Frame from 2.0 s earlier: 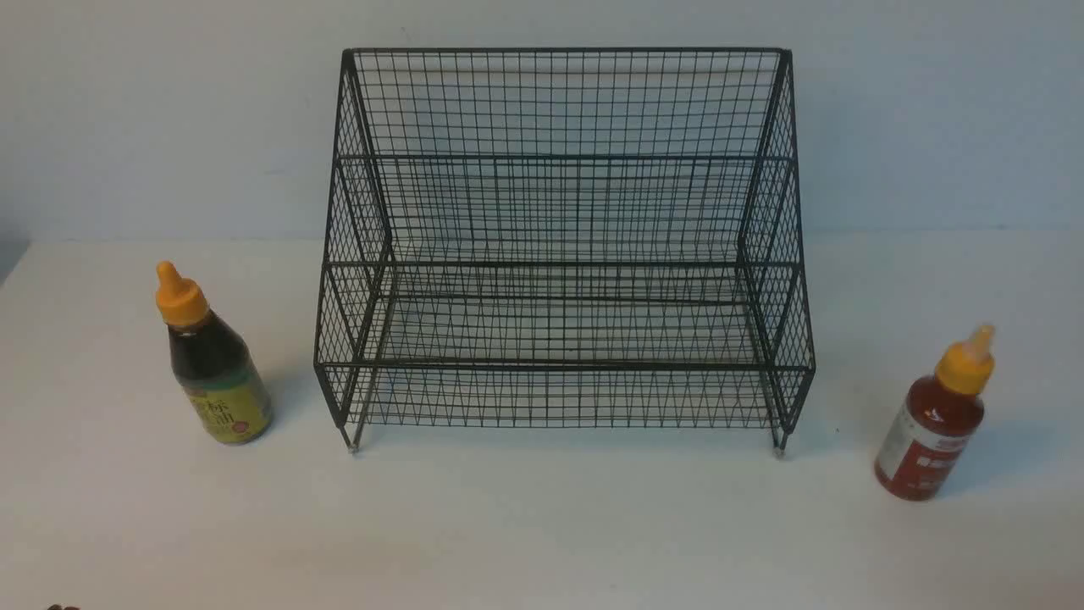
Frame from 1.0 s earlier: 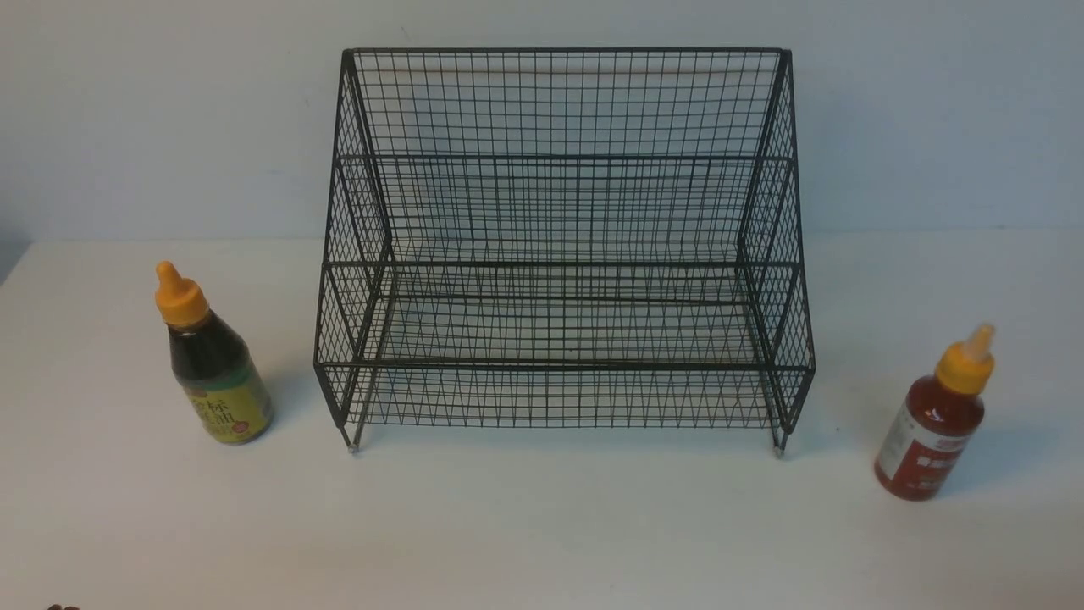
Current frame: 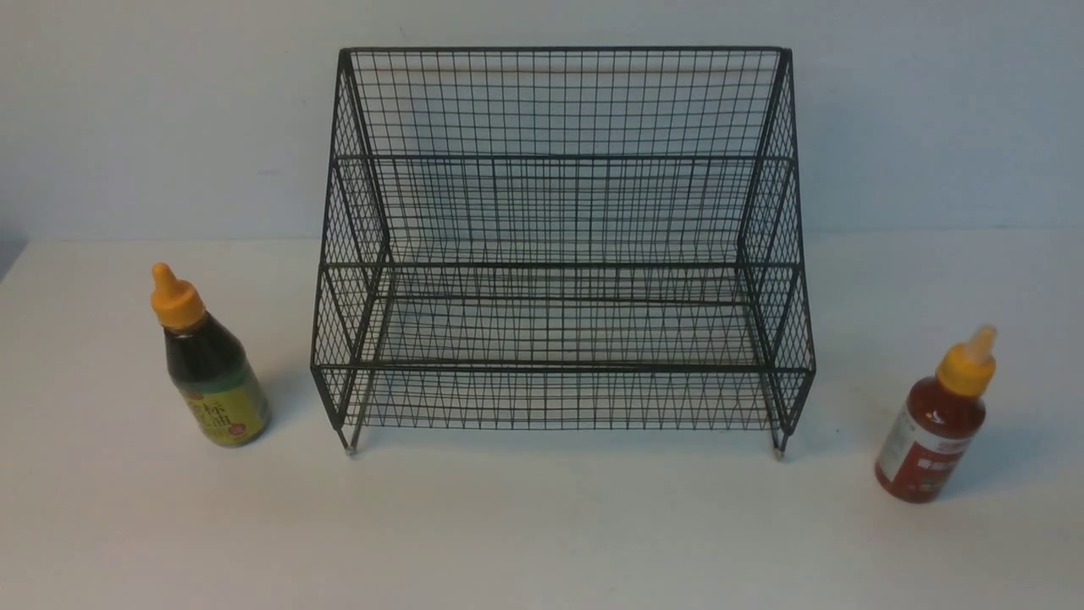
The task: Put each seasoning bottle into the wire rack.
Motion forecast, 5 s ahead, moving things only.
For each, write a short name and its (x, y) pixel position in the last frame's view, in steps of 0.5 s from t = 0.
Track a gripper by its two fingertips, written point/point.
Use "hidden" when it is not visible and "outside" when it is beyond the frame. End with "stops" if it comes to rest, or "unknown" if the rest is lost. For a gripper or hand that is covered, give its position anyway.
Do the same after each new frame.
dark sauce bottle with green label: (215, 364) (215, 364) (215, 364) (215, 364) (211, 358) (190, 304) (202, 182) (398, 125) (439, 163) (435, 208) (441, 246)
robot's left gripper: outside (3, 255)/(4, 255) (111, 261)/(157, 260) (129, 255)/(203, 245) (170, 303)/(223, 297) (156, 237)/(201, 236) (172, 60)/(227, 70) (378, 30)/(422, 32) (428, 85)/(468, 87) (431, 137)/(468, 141) (441, 192)/(476, 199)

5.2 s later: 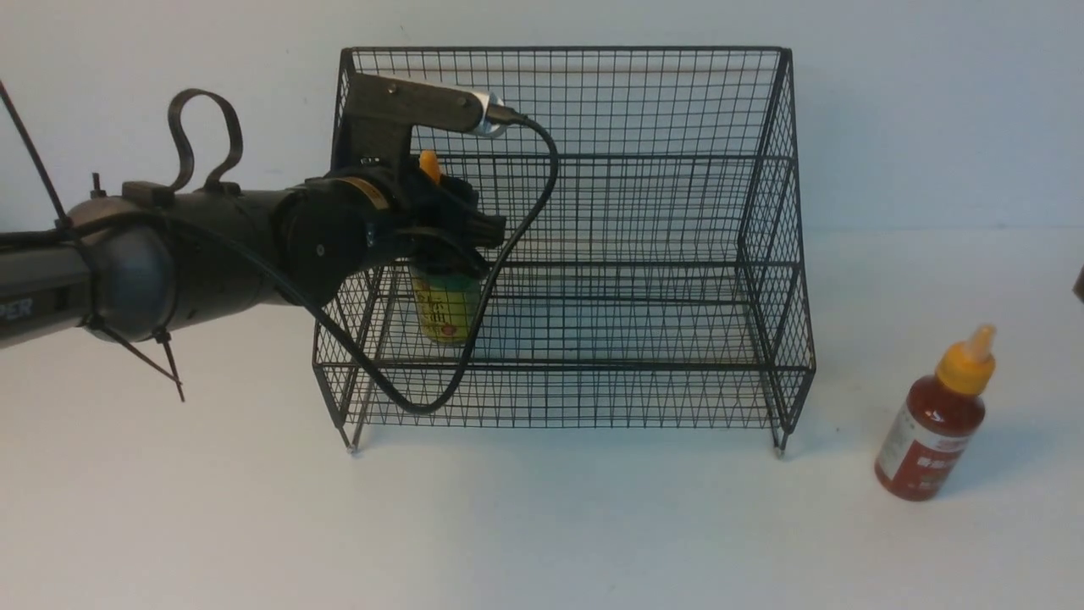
red sauce bottle with yellow cap: (935, 422) (935, 422) (935, 422) (935, 422) (935, 422) (935, 422) (935, 422) (935, 422) (935, 422) (924, 416) (950, 380)
robot's left gripper: (440, 192)/(476, 199) (427, 175)/(477, 186) (324, 131)/(324, 131) (71, 358)/(71, 358) outside outside outside outside outside stops
robot's right gripper: outside outside (1028, 224)/(1028, 224) outside outside outside outside (1035, 295)/(1067, 293) (938, 329)/(1021, 325) (947, 336)/(995, 336) (929, 319)/(975, 313)

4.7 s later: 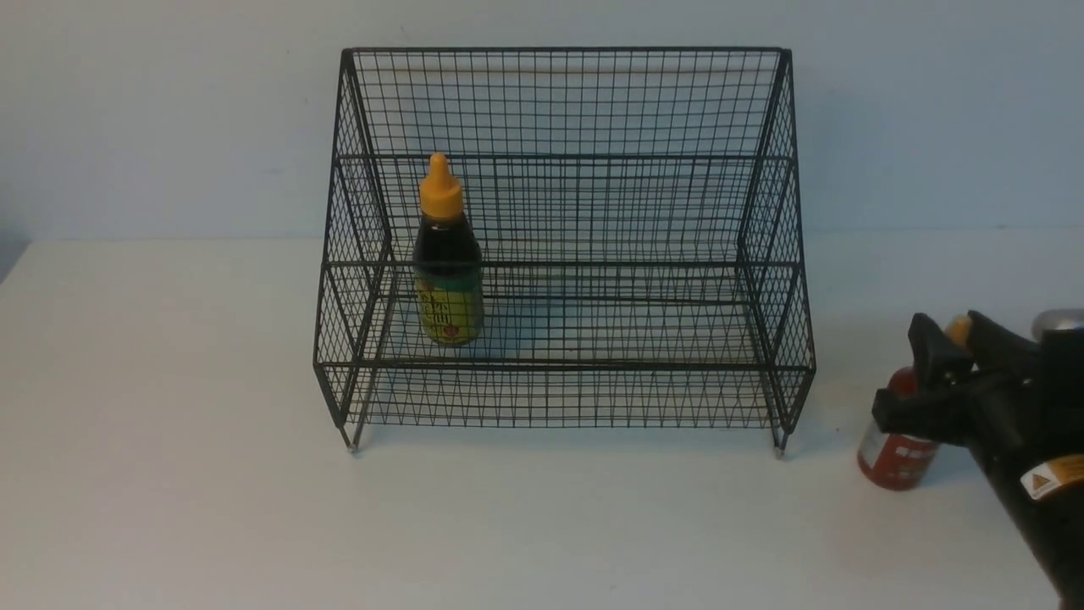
red sauce bottle with yellow cap: (916, 412) (972, 359) (872, 300) (772, 241) (733, 274) (708, 332) stops
robot's right gripper: (923, 330)/(966, 328) (988, 269)/(1039, 264) (976, 88)/(1030, 80) (768, 118)/(813, 105) (723, 170)/(764, 161) (695, 239)/(732, 230) (684, 246)/(733, 236) (763, 187)/(810, 178) outside outside outside

